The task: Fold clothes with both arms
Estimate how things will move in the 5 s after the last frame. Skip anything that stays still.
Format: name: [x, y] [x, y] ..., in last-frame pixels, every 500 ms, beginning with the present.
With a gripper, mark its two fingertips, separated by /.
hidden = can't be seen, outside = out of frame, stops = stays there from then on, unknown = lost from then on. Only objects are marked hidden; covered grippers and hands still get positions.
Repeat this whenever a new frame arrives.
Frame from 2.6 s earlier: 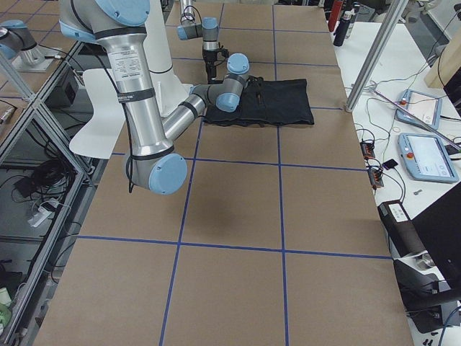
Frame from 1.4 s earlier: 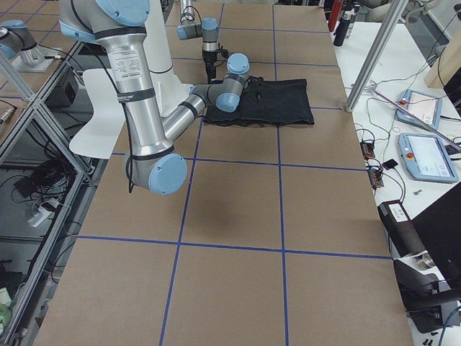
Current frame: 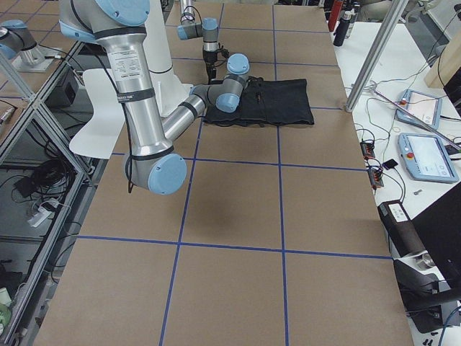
robot's right gripper: [240, 92]/[238, 109] [240, 92]/[238, 109] [240, 93]/[238, 110] [237, 95]/[233, 111] [225, 101]/[219, 115] [214, 105]/[209, 118] [211, 108]/[206, 120] stops

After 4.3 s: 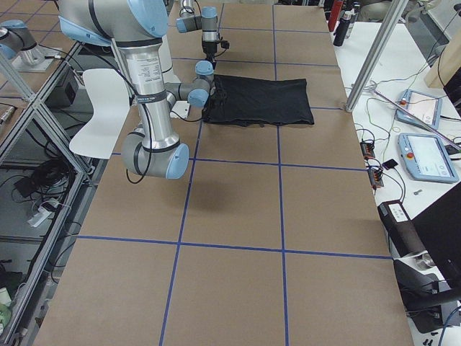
black garment: [258, 101] [258, 101] [258, 101] [258, 101] [258, 101] [259, 101] [256, 101] [253, 102] [245, 102] [237, 102] [236, 102]
robot's left gripper: [210, 77]/[210, 77] [210, 77]/[210, 77] [210, 77]/[210, 77] [210, 77]/[210, 77] [210, 77]/[210, 77] [210, 77]/[210, 77] [210, 76]/[210, 76] [209, 73]/[209, 73] [201, 74]/[201, 74] [189, 72]/[189, 72] [186, 70]/[186, 70]
robot's right gripper: [212, 108]/[207, 120] [212, 108]/[208, 121] [212, 109]/[207, 121] [212, 110]/[207, 122] [211, 112]/[208, 121] [210, 115]/[209, 116] [211, 111]/[211, 111] [205, 107]/[205, 108] [196, 107]/[196, 107] [187, 106]/[187, 106] [188, 104]/[187, 105]

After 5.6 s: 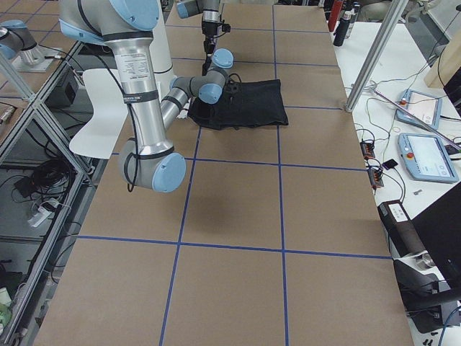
black garment: [236, 101] [245, 99] [253, 98] [257, 99] [259, 100] stops
robot's left gripper: [206, 63]/[206, 63] [226, 59]/[226, 59] [248, 60]/[248, 60] [261, 62]/[261, 62] [265, 64]/[265, 64] [269, 65]/[269, 65] [273, 68]/[273, 68] [276, 73]/[276, 73] [276, 72]/[280, 73] [279, 64]/[286, 66] [279, 57]/[285, 60]
robot's right gripper: [209, 101]/[209, 102] [230, 94]/[230, 94] [248, 98]/[248, 98] [263, 103]/[262, 104] [269, 100]/[268, 101] [270, 98]/[270, 99] [271, 99]/[271, 100] [274, 102]/[273, 103] [281, 96]/[277, 105] [282, 89]/[277, 104] [277, 89]/[272, 104]

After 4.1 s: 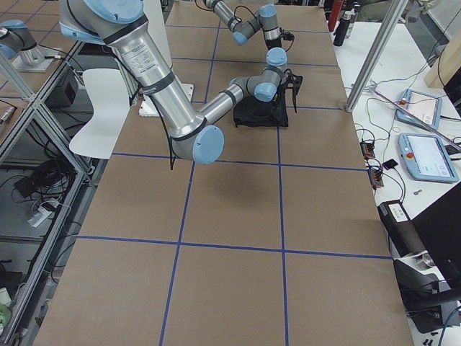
robot's left gripper: [276, 70]/[282, 72] [280, 62]/[287, 65] [278, 56]/[284, 58] [277, 54]/[284, 57] [277, 54]/[284, 57] [277, 54]/[283, 57] [277, 54]/[283, 57] [277, 55]/[283, 58] [277, 54]/[283, 57] [277, 54]/[283, 57] [280, 51]/[286, 54]
robot's right gripper: [283, 92]/[278, 105] [280, 88]/[275, 103] [275, 91]/[270, 105] [271, 94]/[268, 109] [266, 99]/[266, 114] [262, 108]/[263, 121] [261, 110]/[262, 119] [263, 113]/[263, 113] [270, 109]/[270, 109] [274, 109]/[274, 109] [283, 108]/[283, 114]

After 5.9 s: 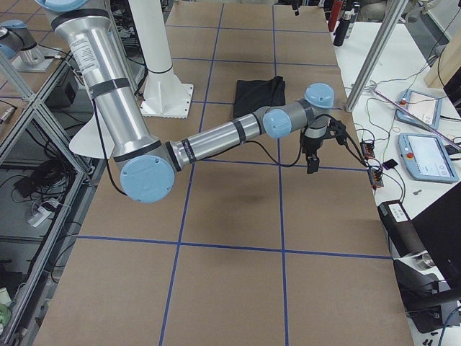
robot's left gripper: [297, 9]/[296, 16] outside/[289, 4] outside outside outside outside outside stops
robot's right gripper: [304, 151]/[310, 170] [290, 190]/[295, 213] [277, 208]/[281, 233] [267, 223]/[270, 248] [262, 223]/[264, 248] [259, 221]/[260, 247] [254, 222]/[255, 248] [251, 219]/[251, 245] stops

